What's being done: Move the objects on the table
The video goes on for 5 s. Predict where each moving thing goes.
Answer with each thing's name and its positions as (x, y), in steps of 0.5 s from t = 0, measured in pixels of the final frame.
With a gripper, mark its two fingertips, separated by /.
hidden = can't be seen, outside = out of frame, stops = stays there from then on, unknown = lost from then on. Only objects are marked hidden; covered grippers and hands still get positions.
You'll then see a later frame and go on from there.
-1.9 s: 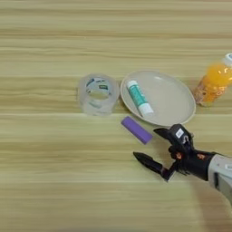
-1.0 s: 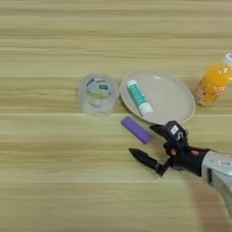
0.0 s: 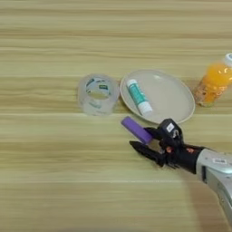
purple rectangular block: (137, 130) (133, 128) (138, 116) (154, 101) (164, 98) (172, 96) (169, 94) (165, 94) (161, 93) stops
beige plate: (157, 97) (157, 97) (157, 97) (157, 97) (157, 97) (157, 96) (157, 96) (156, 96) (154, 94) stops
black robot gripper: (129, 142)/(144, 129) (130, 137)/(141, 128) (138, 125)/(147, 118) (153, 109)/(163, 104) (162, 106)/(173, 102) (170, 103)/(180, 100) (167, 100)/(177, 97) (163, 101)/(173, 96) (159, 100)/(169, 96) (156, 92)/(175, 82) (161, 76)/(192, 63)

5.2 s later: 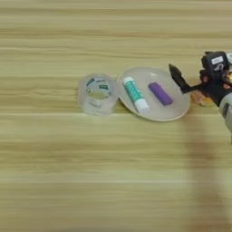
orange juice bottle: (215, 82) (215, 82) (215, 82) (215, 82) (214, 82) (214, 81) (214, 80) (216, 73) (202, 70) (190, 67) (172, 76)
green and white glue stick: (136, 95) (136, 95) (136, 95) (136, 95) (136, 95) (136, 95) (136, 95) (136, 95) (144, 92) (150, 90) (145, 90)
black robot gripper: (169, 64)/(206, 52) (192, 37)/(230, 31) (206, 50)/(230, 45) (201, 62)/(230, 57) (197, 66)/(230, 62) (198, 66)/(230, 63) (202, 65)/(230, 63) (204, 58)/(230, 57) (187, 56)/(218, 56) (172, 55)/(208, 54) (153, 65)/(190, 61)

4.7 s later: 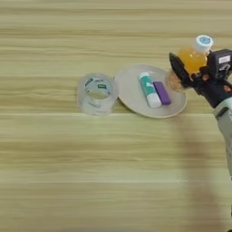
orange juice bottle: (188, 65) (161, 83) (134, 99) (117, 110) stops
green and white glue stick: (150, 90) (141, 90) (135, 90) (139, 90) (134, 90) (134, 90) (134, 90) (135, 90) (134, 90) stops
black robot gripper: (170, 53)/(208, 51) (142, 73)/(178, 67) (115, 93)/(149, 83) (97, 107)/(129, 93) (92, 112)/(126, 93) (94, 107)/(122, 85) (94, 93)/(120, 70) (108, 85)/(134, 64) (131, 83)/(157, 67) (154, 81)/(181, 69) (154, 86)/(180, 75)

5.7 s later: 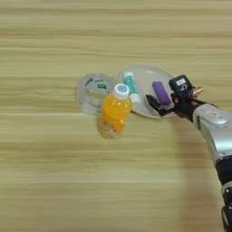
purple rectangular block: (161, 93) (161, 93) (163, 93) (163, 94) (160, 94) (157, 93) (182, 88) (207, 84) (219, 85) (210, 94) (206, 99)
beige plate: (151, 91) (151, 91) (153, 91) (156, 91) stops
green and white glue stick: (132, 90) (133, 90) (136, 88) (139, 87) (143, 87) (139, 86) stops
black robot gripper: (146, 95)/(171, 83) (145, 96)/(170, 84) (144, 98)/(169, 86) (145, 97)/(165, 87) (149, 96)/(159, 90) (148, 93)/(158, 88) (174, 89)/(184, 85) (199, 84)/(210, 81) (211, 85)/(223, 82) (203, 94)/(214, 92) (199, 99)/(210, 96)

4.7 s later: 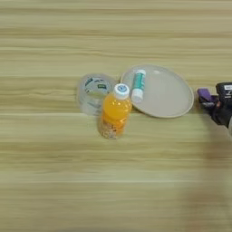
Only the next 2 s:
purple rectangular block: (206, 98) (205, 100) (205, 101) (205, 102) (205, 103)
black robot gripper: (199, 98)/(211, 96) (198, 99)/(210, 97) (196, 88)/(215, 84) (194, 77)/(221, 71) (193, 70)/(225, 63)

